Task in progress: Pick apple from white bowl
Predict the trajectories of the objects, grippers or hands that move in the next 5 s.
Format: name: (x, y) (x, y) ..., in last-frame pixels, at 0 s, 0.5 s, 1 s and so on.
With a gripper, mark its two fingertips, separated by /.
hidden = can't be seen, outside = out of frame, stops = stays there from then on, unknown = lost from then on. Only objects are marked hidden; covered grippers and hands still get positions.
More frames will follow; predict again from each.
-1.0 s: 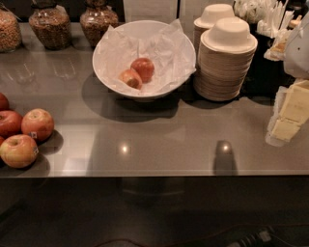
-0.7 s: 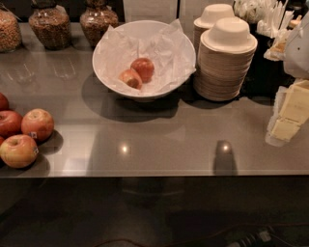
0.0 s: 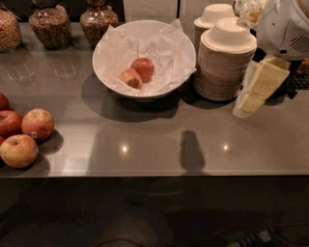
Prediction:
robot gripper: (240, 115)/(238, 23) (214, 99)/(210, 8) (188, 88)/(177, 2) (181, 83)/(170, 0) (175, 80)/(164, 0) (169, 77)/(157, 0) (164, 74)/(150, 0) (161, 77)/(143, 8) (158, 79)/(136, 16) (157, 83)/(136, 25) (158, 86)/(135, 32)

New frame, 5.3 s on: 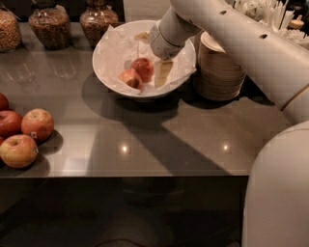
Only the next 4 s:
red apple: (142, 69) (142, 69) (142, 69) (142, 69) (142, 69) (144, 70) (150, 72) (151, 64) (151, 57)
robot gripper: (158, 87)/(135, 38) (153, 84)/(133, 45) (151, 84)/(133, 52) (149, 84)/(133, 54) (147, 83)/(133, 57) (149, 84)/(135, 58) (155, 86)/(142, 58) (156, 78)/(143, 51) (154, 71)/(141, 43)

